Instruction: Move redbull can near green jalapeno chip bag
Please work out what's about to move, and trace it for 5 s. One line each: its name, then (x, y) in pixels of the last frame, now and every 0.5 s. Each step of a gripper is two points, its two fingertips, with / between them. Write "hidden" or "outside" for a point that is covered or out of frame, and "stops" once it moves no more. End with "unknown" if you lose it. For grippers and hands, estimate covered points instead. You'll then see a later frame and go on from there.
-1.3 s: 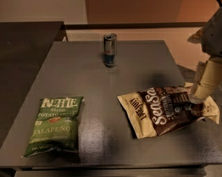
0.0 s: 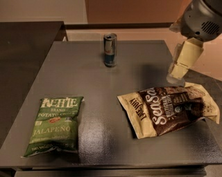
Red Bull can: (110, 50) (110, 50) (110, 50) (110, 50) (110, 50) (110, 50) (110, 50) (110, 50) (111, 50) (110, 52) (106, 55)
robot gripper with beige fingers: (172, 80)/(176, 50) (153, 69)/(159, 43) (137, 62)/(145, 39) (125, 58)/(134, 38) (114, 57)/(123, 38) (107, 57)/(116, 39) (102, 57)/(111, 39) (103, 53)/(109, 40) (108, 48)/(110, 40) (106, 49)/(109, 41) (103, 53)/(106, 44)

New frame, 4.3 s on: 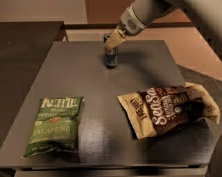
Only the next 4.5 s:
Red Bull can: (111, 50) (108, 54) (100, 61) (92, 67) (88, 70) (90, 79) (90, 83) (89, 85) (88, 86) (88, 87)
robot gripper with beige fingers: (108, 48)/(110, 40) (104, 52)/(107, 43) (97, 58)/(100, 48) (90, 65)/(93, 53) (86, 68)/(89, 56) (88, 77)/(90, 65) (87, 82)/(90, 70) (86, 83)/(89, 71) (85, 84)/(86, 71) (84, 85)/(84, 71)

